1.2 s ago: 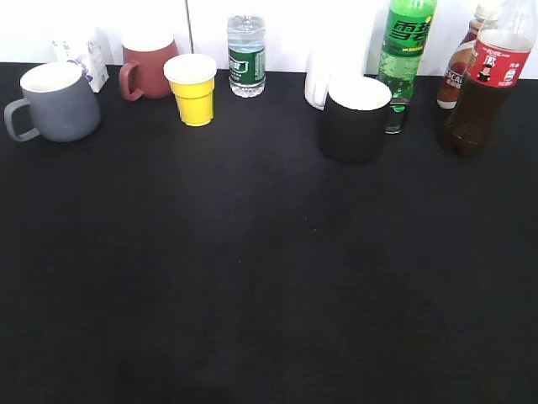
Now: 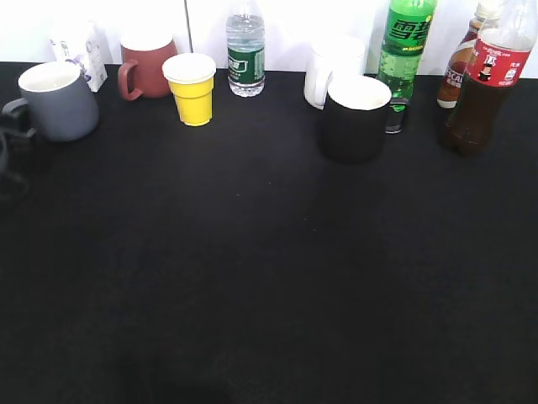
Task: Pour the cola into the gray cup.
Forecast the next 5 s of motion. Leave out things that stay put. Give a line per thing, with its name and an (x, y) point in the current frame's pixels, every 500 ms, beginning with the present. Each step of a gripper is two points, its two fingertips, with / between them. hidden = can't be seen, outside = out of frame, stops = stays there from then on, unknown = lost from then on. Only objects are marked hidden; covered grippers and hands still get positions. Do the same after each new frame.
gray mug: (55, 101) (91, 103) (128, 106) (154, 118) (178, 134) (202, 149) (204, 152) (206, 153) (206, 154) (204, 151) (198, 134)
cola bottle with red label: (489, 77) (489, 77) (489, 77) (487, 63) (483, 44) (479, 24) (408, 44) (334, 65) (312, 72) (315, 66) (333, 39)
robot's left gripper: outside/(25, 119) (25, 95)/(28, 95) (51, 73)/(54, 74) (124, 92)/(127, 93) (126, 93)/(129, 94) (168, 111)/(170, 112) (186, 121)/(189, 123) (174, 119)/(176, 121) (170, 114)/(173, 116) (170, 114)/(173, 116) (165, 92)/(168, 94)
robot's right gripper: outside outside outside (524, 105)/outside (459, 88)/(504, 89) (446, 42)/(478, 35) (314, 82)/(332, 48) (335, 61)/(342, 26) (336, 60)/(340, 26) (336, 60)/(340, 26) (328, 64)/(339, 30)

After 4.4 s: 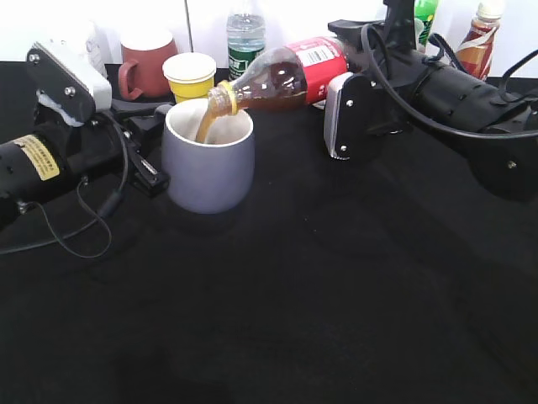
gray mug: (205, 155) (199, 137) (178, 118) (88, 91) (87, 97) (81, 98) stops
cola bottle with red label: (312, 72) (330, 44) (372, 24) (523, 40) (525, 40) (510, 52) (488, 70) (475, 75) stops
robot's left gripper: (170, 114)/(173, 116) (165, 96)/(168, 98) (137, 80)/(140, 81) (49, 79)/(52, 80) (42, 89)/(45, 89) (8, 100)/(33, 103) outside/(28, 59) outside/(29, 63) (1, 73)/(32, 78) outside outside
robot's right gripper: (336, 60)/(340, 26) (334, 63)/(341, 29) (324, 22)/(354, 11) (491, 38)/(525, 38) (494, 33)/(528, 33) (496, 33)/(530, 34) (465, 79)/(491, 79) (437, 89)/(468, 86) (456, 118)/(502, 116) (526, 230)/outside outside

